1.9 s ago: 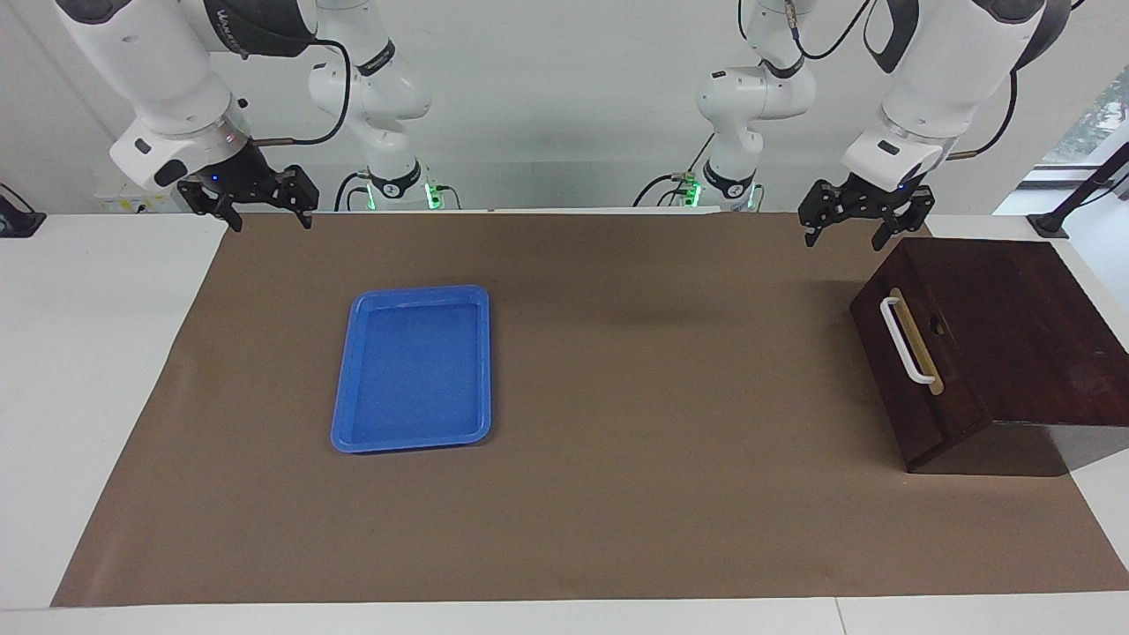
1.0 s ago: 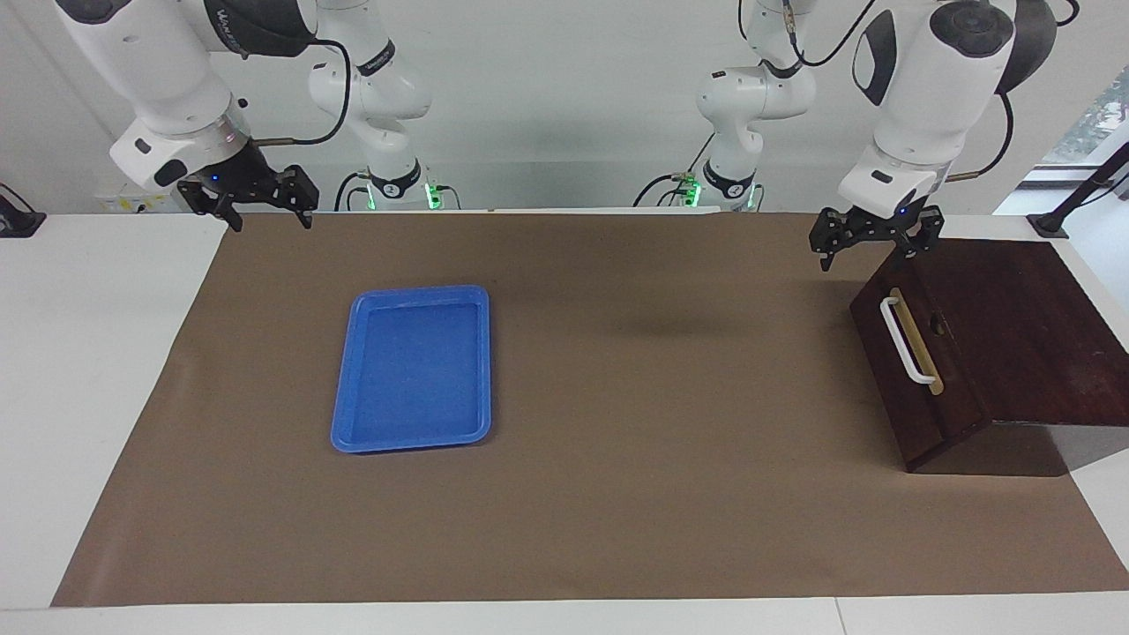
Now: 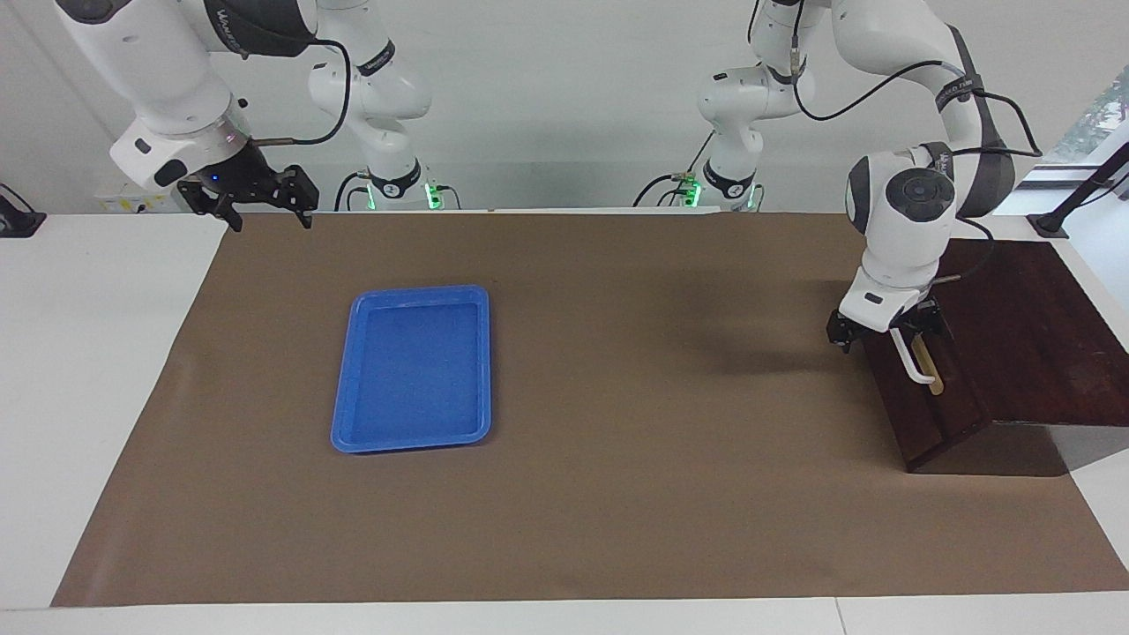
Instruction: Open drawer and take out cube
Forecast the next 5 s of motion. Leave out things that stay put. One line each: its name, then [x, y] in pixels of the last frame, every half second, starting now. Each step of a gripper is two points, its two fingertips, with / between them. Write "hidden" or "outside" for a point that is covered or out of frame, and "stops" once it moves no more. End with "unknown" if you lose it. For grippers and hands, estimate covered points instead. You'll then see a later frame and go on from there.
wooden drawer with white handle: [984, 346] [984, 346] [984, 346] [932, 347] [901, 349] stops
yellow cube: hidden hidden hidden [893, 339] [866, 340] stops
robot's left gripper: [848, 349]/[905, 341] [850, 353]/[906, 345] [841, 355]/[897, 349] [791, 356]/[847, 356] [762, 354]/[817, 356] [750, 330]/[808, 332] [821, 311]/[879, 302] [894, 320]/[920, 285] [900, 322]/[901, 279] [895, 343]/[882, 299] [887, 352]/[875, 308]

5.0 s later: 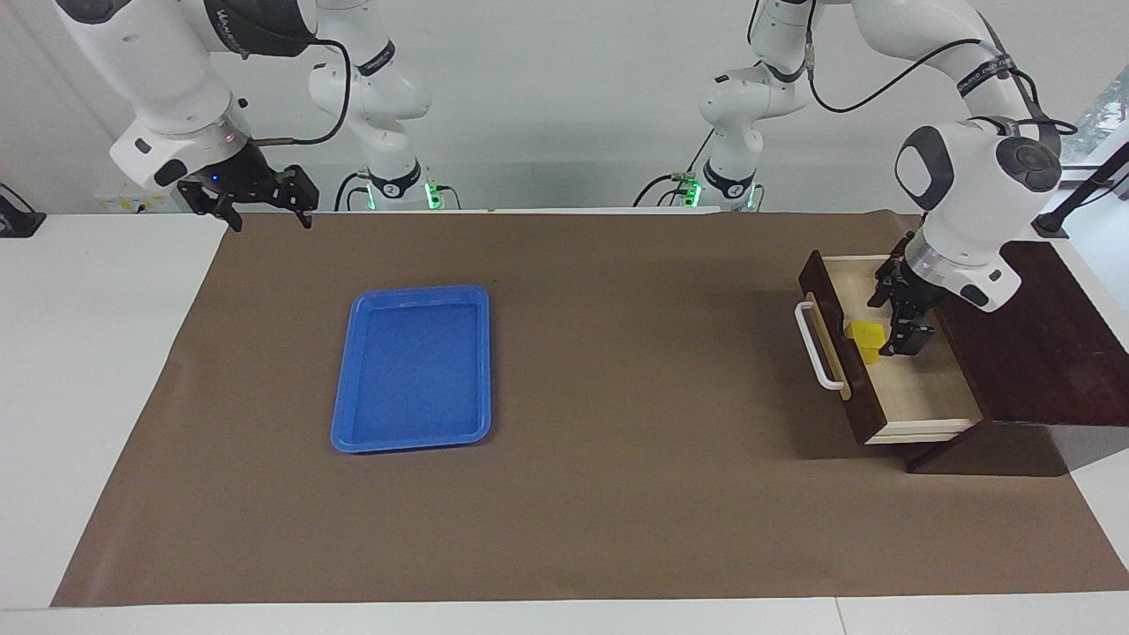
yellow cube: [866, 340] [866, 340] [866, 335] [871, 325] [849, 313] [720, 309] [667, 313] [648, 315] stops
robot's left gripper: [888, 352]/[876, 307] [878, 356]/[867, 312] [874, 351]/[867, 321] [891, 341]/[883, 315] [859, 326]/[849, 297] [732, 325]/[724, 297] [668, 330]/[661, 303] stops
robot's right gripper: [241, 226]/[306, 223] [241, 226]/[306, 223] [240, 226]/[305, 223] [238, 226]/[303, 224] [236, 226]/[301, 224] [244, 227]/[307, 224] [258, 227]/[317, 229] [327, 234]/[366, 253] [426, 257]/[450, 292] [513, 273]/[527, 314] [571, 296]/[581, 340]

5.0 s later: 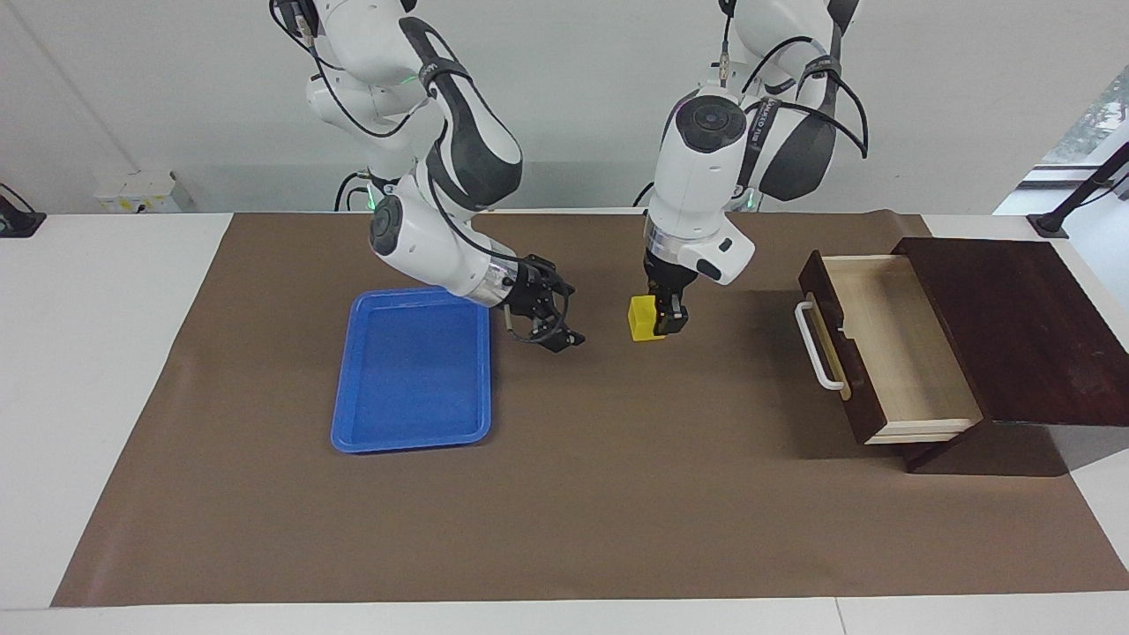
yellow cube: [647, 317] [647, 317] [647, 317] [647, 317] [647, 317] [647, 315] [646, 314] [643, 316] [611, 336] [492, 377] [428, 388]
robot's left gripper: [661, 333]/[654, 307] [661, 333]/[654, 307] [661, 333]/[654, 307] [661, 333]/[654, 307] [661, 333]/[654, 306] [660, 330]/[653, 303] [660, 330]/[654, 303] [678, 336]/[664, 289] [697, 343]/[681, 295] [749, 375]/[734, 327] [792, 383]/[779, 335]
robot's right gripper: [567, 293]/[577, 338] [606, 312]/[616, 358] [625, 302]/[636, 348] [629, 298]/[641, 343] [634, 294]/[648, 338] [639, 308]/[646, 336] [639, 308]/[646, 335] [635, 311]/[642, 339] [611, 324]/[616, 353] [498, 368]/[497, 399] [416, 389]/[414, 417]

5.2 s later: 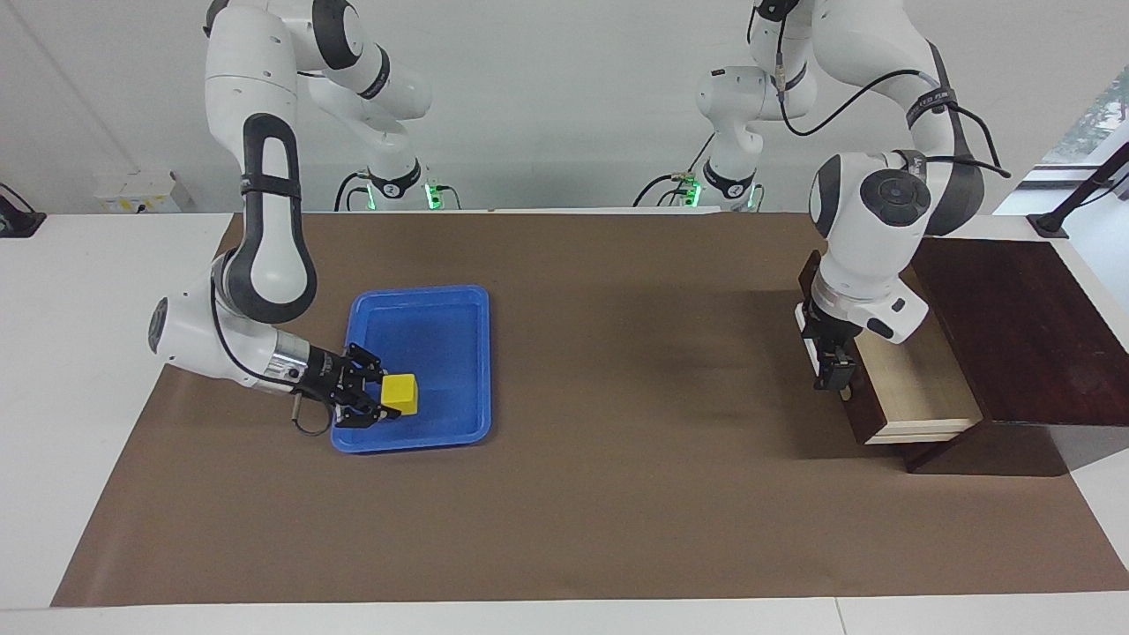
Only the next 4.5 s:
wooden drawer with white handle: [901, 349] [903, 349] [932, 347] [976, 346] stops
yellow cube: [399, 393] [384, 394] [379, 397] stops
robot's left gripper: [819, 387]/[806, 340] [849, 383]/[835, 336] [897, 382]/[884, 336] [933, 380]/[919, 334] [938, 381]/[925, 335] [872, 367]/[876, 323] [853, 326]/[884, 296] [840, 276]/[895, 266] [833, 260]/[893, 259] [814, 254]/[874, 255]
robot's right gripper: [401, 388]/[401, 416] [382, 389]/[382, 415] [379, 393]/[379, 418] [376, 391]/[375, 419] [372, 375]/[372, 419] [331, 328]/[346, 365] [258, 294]/[309, 300] [236, 222]/[299, 222] [242, 217]/[305, 216] [238, 228]/[301, 228]

